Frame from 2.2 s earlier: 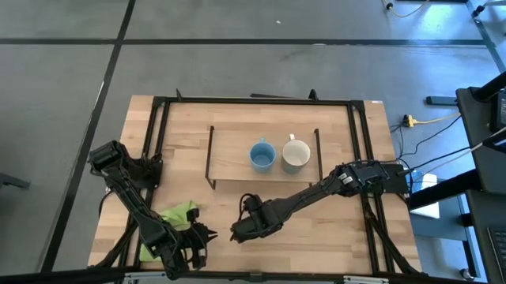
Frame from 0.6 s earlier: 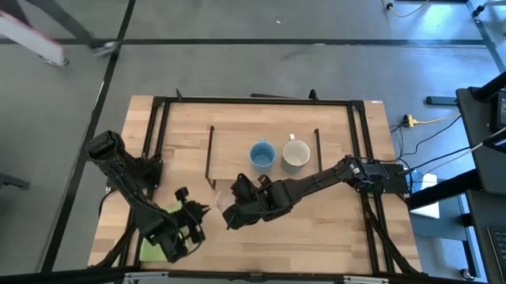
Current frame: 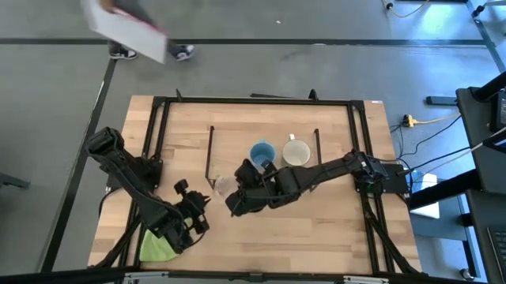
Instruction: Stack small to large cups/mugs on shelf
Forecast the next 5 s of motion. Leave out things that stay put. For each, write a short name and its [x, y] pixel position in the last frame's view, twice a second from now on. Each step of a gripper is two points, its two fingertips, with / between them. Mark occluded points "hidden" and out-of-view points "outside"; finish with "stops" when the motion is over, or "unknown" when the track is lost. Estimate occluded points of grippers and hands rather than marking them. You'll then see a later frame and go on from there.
clear plastic cup: [226, 188] hidden hidden hidden hidden hidden hidden hidden hidden [240, 228] [237, 228]
robot's left gripper: [210, 198]/[210, 199] [205, 208]/[205, 210] [203, 211]/[204, 213] [203, 212]/[204, 214] [206, 216]/[206, 218] [206, 217]/[207, 219] [207, 217]/[207, 219] [218, 233]/[218, 235] [229, 246]/[228, 248] [234, 236]/[232, 239] [235, 236]/[231, 242]
robot's right gripper: [239, 183]/[239, 183] [245, 204]/[245, 204] [252, 214]/[252, 214] [251, 218]/[251, 218] [249, 218]/[250, 218] [249, 219]/[250, 218] [244, 224]/[249, 220] [244, 210]/[252, 205] [262, 203]/[269, 197] [269, 205]/[279, 199] [273, 214]/[283, 208]

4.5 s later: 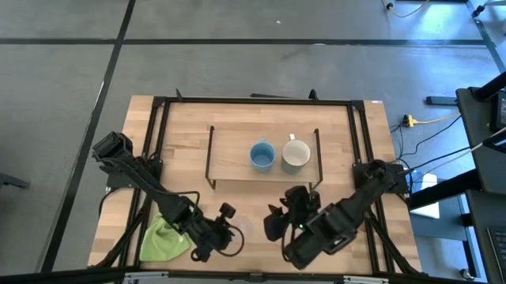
clear plastic cup: [240, 228] [237, 228] [234, 228] [233, 226] [234, 223] [230, 219] [212, 204] [220, 175] [227, 151] [224, 150] [222, 156]
robot's left gripper: [234, 236]/[232, 239] [235, 236]/[231, 242] [239, 231]/[235, 237] [238, 234]/[234, 240] [238, 231]/[237, 233] [228, 229]/[228, 229] [211, 208]/[211, 208] [213, 185]/[213, 185] [221, 154]/[221, 154] [218, 155]/[218, 155] [218, 164]/[218, 164]
robot's right gripper: [269, 205]/[279, 199] [273, 214]/[283, 208] [275, 217]/[285, 212] [276, 218]/[286, 212] [276, 218]/[286, 212] [276, 218]/[286, 212] [277, 221]/[286, 215] [275, 216]/[285, 210] [268, 205]/[278, 201] [273, 216]/[283, 212] [273, 215]/[282, 212]

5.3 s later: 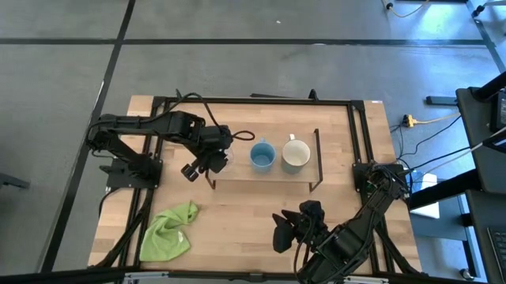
clear plastic cup: [223, 159] [226, 155] [226, 157] [226, 158] [227, 159] [227, 159] [228, 160] [231, 161] [231, 160] [234, 157] [235, 156]
robot's left gripper: [218, 167]/[218, 167] [223, 163]/[223, 163] [223, 163]/[221, 166] [225, 151]/[223, 155] [211, 144]/[210, 144] [213, 150]/[213, 150] [212, 155]/[212, 155] [214, 154]/[214, 154] [220, 150]/[220, 150] [227, 143]/[227, 143] [229, 145]/[229, 145]

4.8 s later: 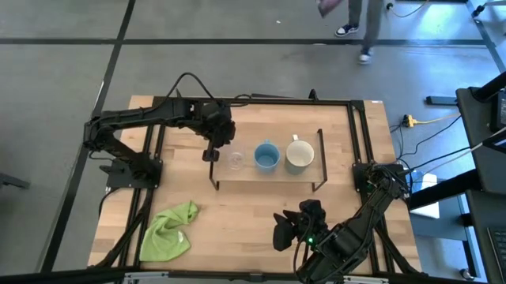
robot's left gripper: [230, 144]/[230, 144] [229, 144]/[229, 144] [229, 145]/[229, 145] [216, 146]/[216, 148] [160, 154]/[159, 156] [153, 181]/[151, 182] [148, 180]/[146, 181] [149, 189]/[147, 190] [171, 171]/[169, 172] [196, 129]/[196, 129] [191, 137]/[190, 138]
robot's right gripper: [274, 214]/[283, 211] [274, 214]/[283, 211] [274, 214]/[283, 211] [275, 205]/[283, 199] [300, 173]/[305, 160] [335, 175]/[337, 169] [340, 198]/[339, 194] [388, 209]/[381, 200] [365, 184]/[360, 177] [340, 181]/[337, 175] [342, 183]/[339, 176]

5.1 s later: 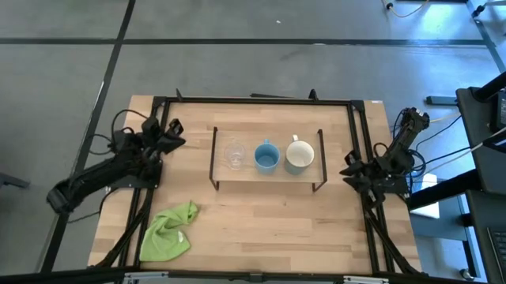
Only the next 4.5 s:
robot's left gripper: [187, 140]/[186, 141] [188, 176]/[187, 177] [183, 209]/[182, 211] [189, 214]/[188, 215] stops
robot's right gripper: [343, 180]/[340, 174] [353, 181]/[349, 174] [351, 206]/[346, 199] [340, 213]/[336, 207] [333, 216]/[329, 211] stops

